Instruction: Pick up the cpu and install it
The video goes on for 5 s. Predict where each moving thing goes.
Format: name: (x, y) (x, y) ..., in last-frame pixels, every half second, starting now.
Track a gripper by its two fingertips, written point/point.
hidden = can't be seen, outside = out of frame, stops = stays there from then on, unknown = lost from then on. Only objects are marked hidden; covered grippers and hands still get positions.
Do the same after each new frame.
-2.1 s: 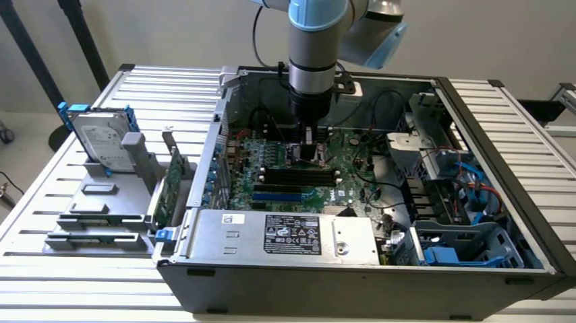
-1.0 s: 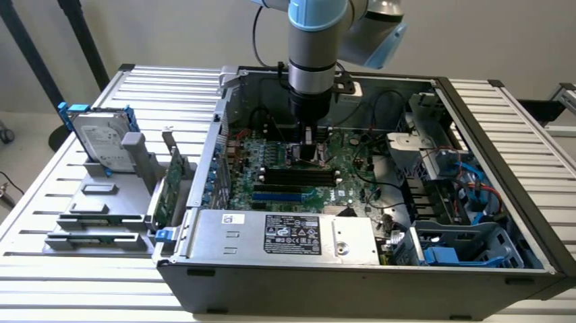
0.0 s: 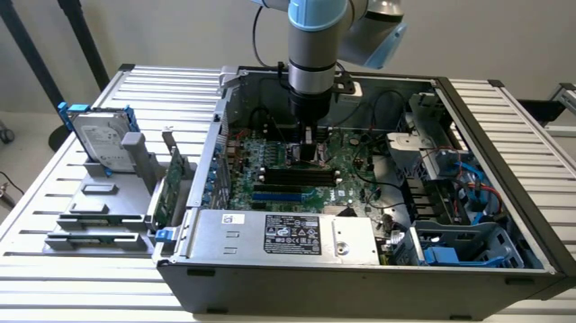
gripper: (305, 163)/(304, 146) (305, 164)/(304, 145) (305, 162)/(305, 144) (305, 160)/(305, 142) (304, 158)/(304, 140) (300, 158)/(299, 139) (293, 157)/(293, 139) (289, 152)/(289, 143) (287, 148)/(287, 146) stops

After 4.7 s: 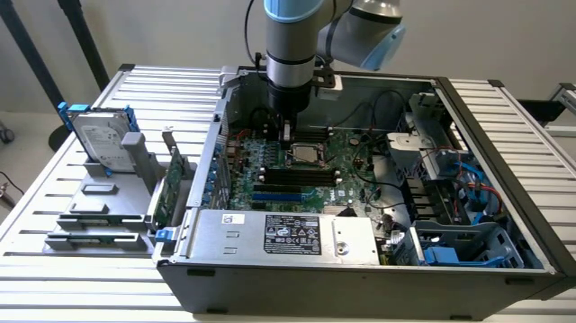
gripper: (286, 148)/(286, 148) (286, 148)/(286, 148) (286, 148)/(286, 148) (291, 149)/(291, 148) (301, 149)/(301, 148) (313, 145)/(313, 145) (325, 140)/(325, 140) (337, 135)/(337, 135) (344, 133)/(344, 133) (350, 133)/(350, 133) (354, 133)/(354, 133)

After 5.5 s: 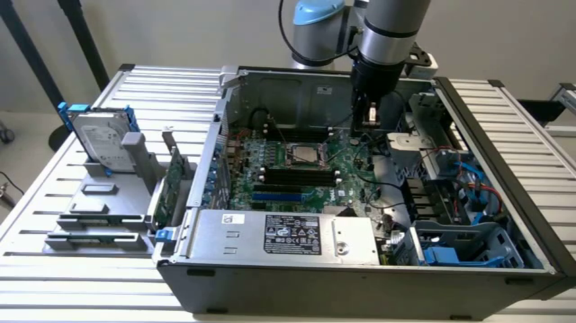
metal CPU socket load plate: (336, 147) (336, 147) (336, 147) (335, 147) (333, 145) (330, 144) (328, 142) (325, 141) (320, 141) (315, 143) (309, 150)
gripper: (355, 135)/(355, 135) (355, 138)/(355, 138) (354, 141)/(354, 140) (353, 140)/(352, 139) (348, 138)/(348, 137) (345, 137)/(345, 136) (342, 136)/(342, 136) (337, 136)/(337, 136) (332, 136)/(332, 136) (326, 137)/(326, 136) (320, 137)/(320, 137)

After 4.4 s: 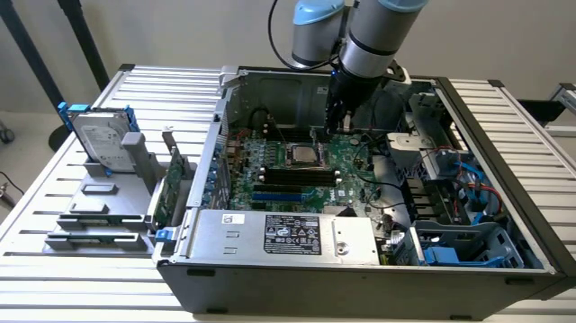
metal CPU socket load plate: (317, 142) (310, 148) (305, 153) stops
gripper: (327, 137)/(327, 136) (321, 137)/(321, 137) (313, 138)/(313, 138) (303, 141)/(303, 140) (295, 143)/(295, 143) (293, 145)/(293, 145) (290, 145)/(290, 145) (288, 147)/(288, 147) (288, 148)/(288, 148) stops

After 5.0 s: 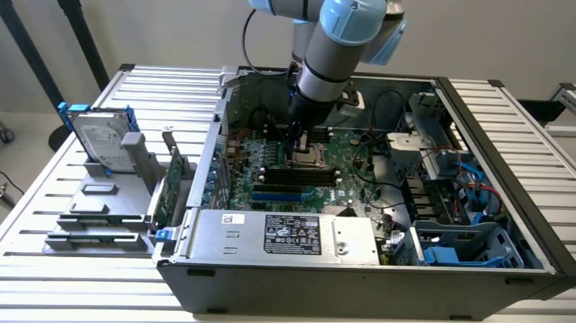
gripper: (288, 152)/(288, 151) (288, 153)/(288, 153) (288, 154)/(288, 153) (288, 153)/(288, 153) (287, 152)/(287, 151) (281, 149)/(281, 149) (275, 146)/(275, 146) (270, 143)/(270, 142) (266, 141)/(266, 140) stops

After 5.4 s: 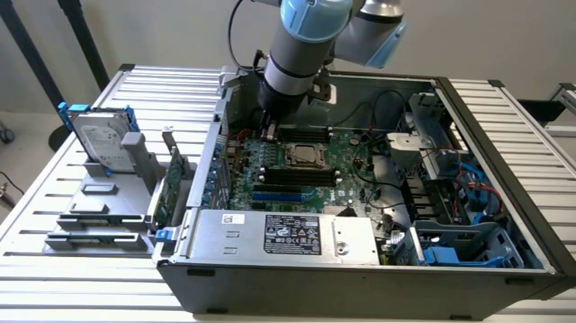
gripper: (264, 137)/(264, 136) (265, 134)/(265, 133) (266, 130)/(266, 130) (267, 127)/(267, 127) (267, 126)/(267, 126) (266, 126)/(266, 125) (264, 124)/(264, 124) (264, 123)/(264, 122) stops

